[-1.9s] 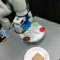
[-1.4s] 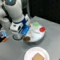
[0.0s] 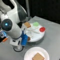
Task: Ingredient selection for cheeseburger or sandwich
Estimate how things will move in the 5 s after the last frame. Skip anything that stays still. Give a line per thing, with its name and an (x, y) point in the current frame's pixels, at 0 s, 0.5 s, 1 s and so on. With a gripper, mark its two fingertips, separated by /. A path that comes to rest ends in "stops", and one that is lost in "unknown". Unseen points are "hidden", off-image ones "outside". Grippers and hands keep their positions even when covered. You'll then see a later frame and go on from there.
robot gripper: (22, 43)/(25, 35) (24, 44)/(27, 37) (25, 45)/(27, 37) (25, 43)/(27, 36) (25, 42)/(26, 35) (25, 42)/(27, 35) (25, 41)/(27, 34) (25, 41)/(26, 34) (25, 41)/(27, 34) (26, 41)/(27, 35) (27, 39)/(27, 38)

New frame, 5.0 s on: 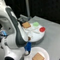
brown meat patty: (27, 39) (27, 39) (26, 38) (25, 39) (28, 41) (31, 45) (34, 49) (36, 55) (38, 57) (38, 57) (38, 58)
robot gripper: (27, 39)/(27, 38) (27, 39)/(27, 38) (25, 39)/(26, 38) (24, 39)/(24, 39) (27, 42)/(27, 41) (30, 46)/(30, 45) (32, 50)/(33, 49) (35, 55)/(35, 54) (37, 56)/(37, 56) (37, 57)/(38, 56) (37, 58)/(37, 57)

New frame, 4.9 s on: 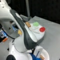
brown meat patty: (38, 58) (38, 58) (37, 58) (37, 58) (38, 57) (39, 57) stops
robot gripper: (37, 58)/(37, 57) (36, 58)/(37, 57) (36, 58)/(36, 57) (36, 58)/(37, 56) (35, 59)/(37, 55) (35, 59)/(38, 54) (34, 59)/(38, 53) (35, 58)/(39, 51) (37, 52)/(41, 45) (37, 44)/(41, 37) (34, 37)/(39, 31)

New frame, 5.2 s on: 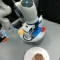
robot gripper: (33, 36)/(38, 29) (33, 32)/(38, 26) (31, 31)/(37, 25) (30, 30)/(35, 25) (29, 30)/(34, 25) (28, 30)/(34, 25) (28, 31)/(34, 27) (28, 31)/(34, 27) (28, 30)/(33, 26) (29, 31)/(33, 27) (29, 32)/(34, 27)

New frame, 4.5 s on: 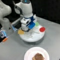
yellow cheese slice: (21, 32) (21, 32) (21, 32) (21, 32) (21, 32) (21, 32) (21, 34) (22, 35) (22, 36) (22, 36) (22, 36)
tan bread slice: hidden hidden hidden hidden hidden (26, 25) (24, 26) (23, 27) (23, 28) (22, 28) (22, 28)
green lettuce leaf: (36, 24) (36, 24) (36, 24) (36, 24) (36, 24) (36, 24) (33, 24) (32, 24) hidden hidden hidden
red tomato slice: (42, 30) (42, 30) (42, 30) (42, 30) (42, 30) (42, 29) (41, 28) (41, 27) (40, 27) (40, 26) (40, 26)
robot gripper: (29, 31)/(33, 27) (29, 32)/(34, 27) (29, 33)/(34, 28) (30, 33)/(34, 28) (30, 33)/(34, 28) (31, 33)/(33, 28) (31, 34)/(32, 28) (31, 34)/(32, 28) (32, 34)/(31, 28) (32, 34)/(31, 28) (33, 34)/(31, 28)

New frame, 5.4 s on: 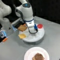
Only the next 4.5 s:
yellow cheese slice: (22, 36) (22, 36) (23, 36) (23, 37) (24, 37) stops
tan bread slice: (22, 28) (22, 28) (22, 28) (22, 29) (22, 30) (21, 30) (21, 30) (21, 30) (21, 30) hidden
red tomato slice: (40, 26) (40, 26) (40, 26) (39, 26) (39, 25) stops
robot gripper: (33, 33)/(31, 28) (34, 33)/(31, 28) (34, 33)/(30, 28) (34, 33)/(30, 28) (34, 33)/(30, 28) (34, 33)/(30, 28) (34, 32)/(30, 27) (33, 32)/(30, 26) (31, 32)/(30, 25) (27, 32)/(31, 26)

